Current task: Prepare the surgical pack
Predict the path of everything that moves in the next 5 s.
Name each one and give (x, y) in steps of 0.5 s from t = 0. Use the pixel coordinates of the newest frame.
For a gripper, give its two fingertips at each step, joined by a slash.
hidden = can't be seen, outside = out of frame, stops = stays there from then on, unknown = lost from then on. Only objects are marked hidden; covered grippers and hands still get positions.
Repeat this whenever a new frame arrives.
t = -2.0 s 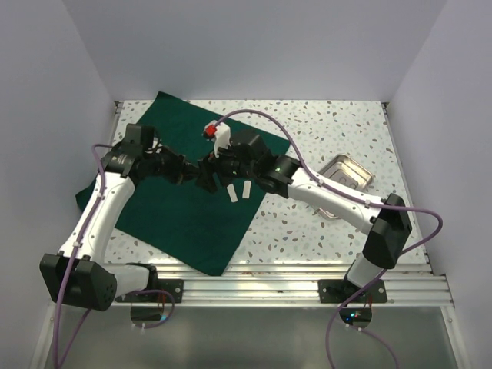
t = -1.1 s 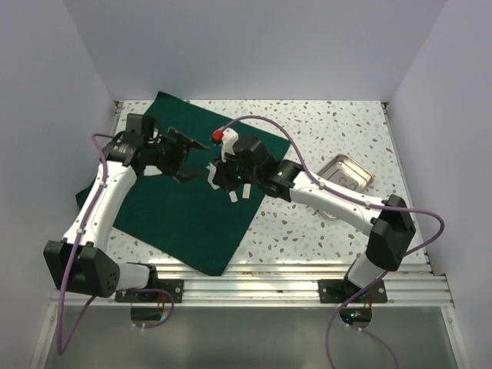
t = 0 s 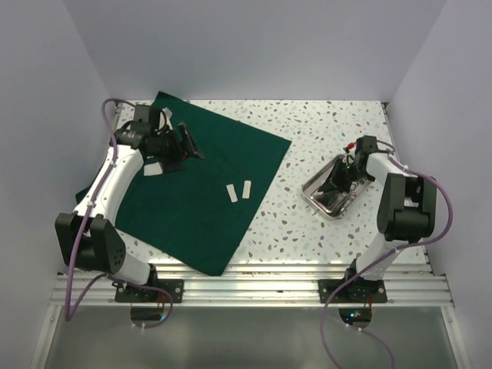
white gauze pad: (153, 169) (153, 169) (153, 169) (153, 169) (153, 169) (153, 169) (153, 169) (151, 165) (149, 153) stops
left gripper: (204, 158)/(184, 169) (200, 161)/(181, 171) (183, 159)/(161, 171) (166, 160)/(147, 168) (176, 155)/(158, 164) (176, 159)/(158, 167) (173, 163)/(156, 170) (167, 157)/(153, 164) (155, 138)/(146, 142) (158, 141)/(147, 146) (156, 143)/(145, 148)
right gripper: (319, 190)/(324, 194) (321, 195)/(328, 207) (296, 182)/(311, 186) (294, 186)/(309, 189) (294, 188)/(309, 191) (293, 189)/(308, 193) stops

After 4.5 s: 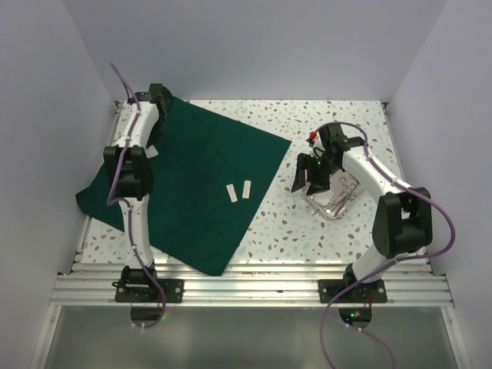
left gripper: (158, 141)/(147, 147) (155, 143)/(145, 148) (158, 146)/(146, 152) (158, 150)/(147, 155) (158, 150)/(148, 154) (158, 149)/(149, 153) (157, 147)/(145, 156) (150, 148)/(136, 161) (146, 149)/(131, 165) (148, 151)/(135, 164) (147, 154)/(137, 164)

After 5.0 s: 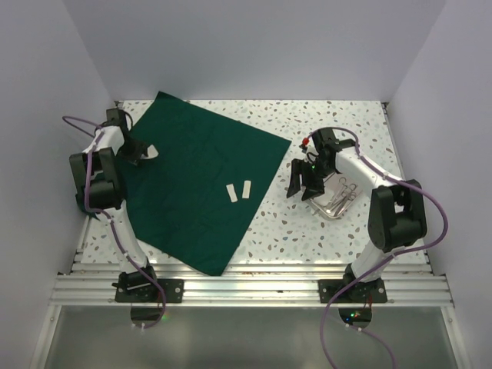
white gauze pad: (148, 152) (149, 152) (162, 150) (185, 170) (197, 207) (198, 223) (197, 226) (197, 226) (200, 223) (204, 219) hidden
left gripper: (147, 154)/(137, 164) (145, 156)/(139, 161) (157, 151)/(154, 154) (178, 168)/(177, 172) (189, 208)/(188, 211) (190, 224)/(188, 226) (190, 227)/(189, 229) (191, 227)/(189, 229) (192, 222)/(185, 227) (190, 206)/(173, 216) (188, 192)/(169, 202)
right gripper: (287, 198)/(302, 201) (286, 196)/(302, 199) (275, 194)/(291, 197) (253, 196)/(263, 199) (228, 206)/(234, 210) (203, 223)/(210, 225) (197, 233)/(202, 236) (197, 237)/(201, 240) (201, 235)/(205, 237) (241, 206)/(244, 208) (295, 175)/(297, 178)

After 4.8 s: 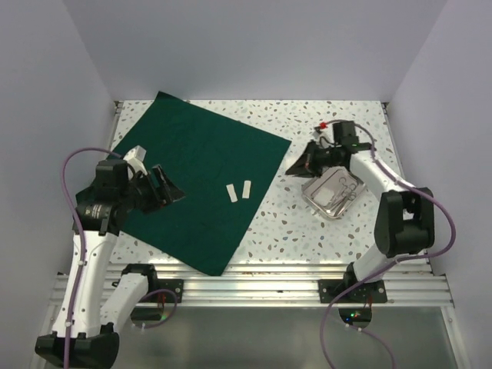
small white strip: (232, 193) (232, 193) (232, 193) (232, 193) (232, 193) (232, 193) (232, 193) (233, 193) (234, 191) (239, 184) (249, 184)
left gripper: (185, 195)/(165, 205) (191, 188)/(173, 197) (197, 183)/(178, 191) (198, 181)/(178, 189) (216, 179)/(197, 185) (228, 185)/(215, 189) (233, 190)/(224, 193) (233, 193)/(227, 195) (232, 192)/(229, 193) (239, 184)/(236, 186) (248, 183)/(246, 186)
right gripper: (285, 172)/(288, 175) (307, 179)/(309, 181) (318, 187)/(321, 190) (315, 185)/(322, 202) (307, 170)/(321, 183) (297, 184)/(312, 193) (291, 191)/(308, 198) (291, 193)/(307, 201) (289, 196)/(304, 203) (269, 192)/(280, 200) (252, 178)/(261, 186)

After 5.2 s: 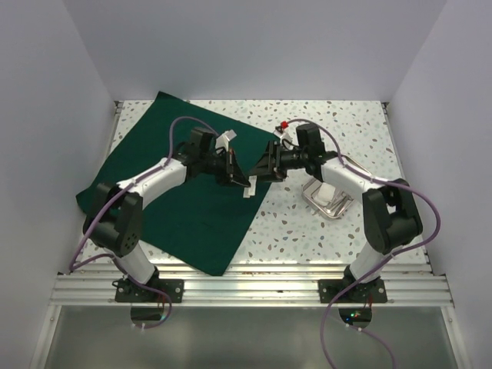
small white strip: (252, 185) (253, 185) (253, 185) (253, 185) (270, 176) (317, 186) (326, 191) stops
left gripper: (251, 184)/(249, 187) (253, 185)/(251, 187) (254, 185)/(253, 188) (255, 186)/(254, 189) (251, 186)/(246, 191) (245, 186)/(235, 191) (246, 185)/(232, 189) (247, 183)/(230, 186) (248, 186)/(231, 187) (241, 193)/(233, 192) (239, 195)/(234, 194)
right gripper: (248, 173)/(258, 181) (249, 173)/(257, 179) (250, 174)/(256, 179) (251, 174)/(254, 178) (268, 168)/(272, 172) (314, 181)/(318, 183) (326, 183)/(333, 187) (330, 179)/(341, 186) (304, 174)/(317, 180) (263, 180)/(275, 186) (248, 184)/(259, 190)

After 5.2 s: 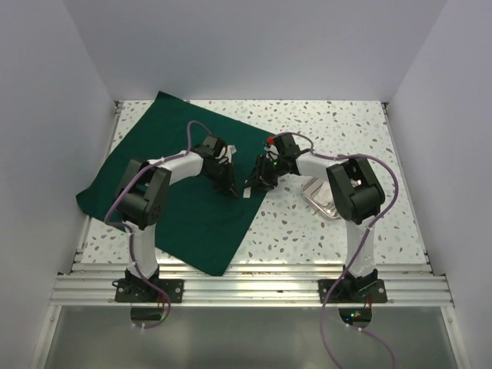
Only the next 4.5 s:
small white strip: (247, 189) (247, 189) (245, 189) (260, 179) (298, 182) (324, 191) stops
left gripper: (238, 195)/(234, 194) (238, 196)/(234, 194) (238, 196)/(234, 194) (227, 191)/(223, 190) (220, 193)/(216, 192) (221, 198)/(217, 197) (225, 201)/(220, 198) (235, 199)/(230, 196) (249, 191)/(244, 189) (263, 183)/(259, 182)
right gripper: (246, 185)/(257, 191) (245, 188)/(254, 193) (245, 191)/(250, 193) (259, 182)/(262, 184) (296, 183)/(299, 185) (325, 188)/(330, 192) (334, 186)/(344, 193) (350, 186)/(363, 198) (351, 189)/(360, 198) (353, 192)/(357, 198)

